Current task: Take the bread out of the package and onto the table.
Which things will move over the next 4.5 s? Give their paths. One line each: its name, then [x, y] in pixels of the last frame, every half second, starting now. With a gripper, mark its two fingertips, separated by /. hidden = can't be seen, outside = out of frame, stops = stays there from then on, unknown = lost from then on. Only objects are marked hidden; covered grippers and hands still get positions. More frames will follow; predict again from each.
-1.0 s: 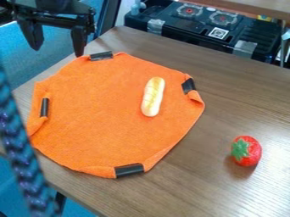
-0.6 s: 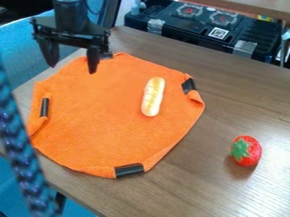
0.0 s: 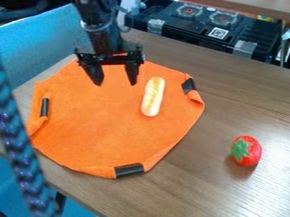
toy bread loaf: [153, 96] [153, 96] [153, 96] [152, 96] [154, 96] [177, 93] [214, 93] [238, 93] [241, 96] [244, 99]
black robot gripper: [99, 85]/[133, 85] [116, 92]/[149, 90] [130, 99]/[163, 97] [137, 104]/[163, 103] [142, 104]/[164, 103] [166, 102]/[188, 101] [202, 102]/[227, 101] [223, 99]/[249, 99] [212, 90]/[244, 92] [201, 82]/[239, 84]

